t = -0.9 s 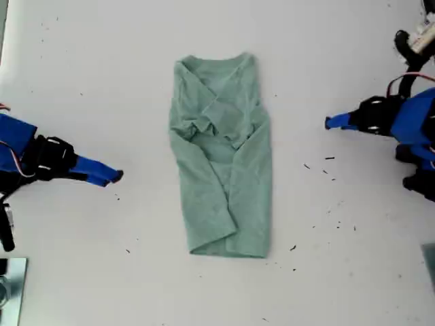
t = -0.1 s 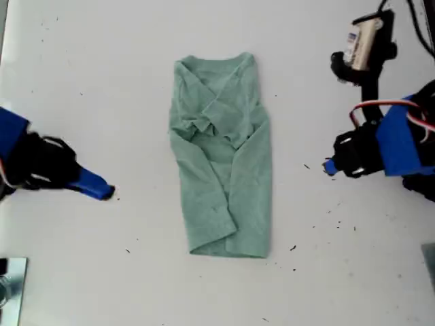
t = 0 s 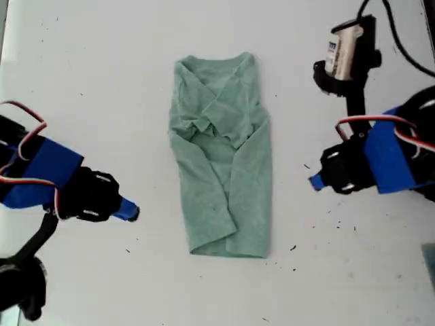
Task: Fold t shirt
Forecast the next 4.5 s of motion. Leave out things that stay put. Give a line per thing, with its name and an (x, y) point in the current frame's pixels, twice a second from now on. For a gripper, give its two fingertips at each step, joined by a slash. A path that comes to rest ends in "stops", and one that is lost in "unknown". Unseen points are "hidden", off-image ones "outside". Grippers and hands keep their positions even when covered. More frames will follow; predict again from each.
green t-shirt: (222, 157) (222, 157) (222, 157) (222, 157) (217, 169) (212, 191) (209, 154) (208, 147) stops
robot's left gripper: (138, 216)/(138, 216) (165, 230)/(147, 223) (192, 235)/(173, 226) (203, 232)/(201, 231) (204, 255)/(203, 255) (200, 288)/(199, 287) (211, 179)/(211, 179) (139, 84)/(126, 91) (118, 156)/(112, 160) (120, 166)/(113, 164)
robot's right gripper: (322, 177)/(319, 178) (300, 199)/(264, 212) (279, 218)/(246, 231) (265, 233)/(260, 235) (264, 238)/(262, 240) (253, 255)/(251, 257) (224, 139)/(222, 141) (279, 40)/(252, 42) (332, 108)/(314, 107) (345, 113)/(332, 112)

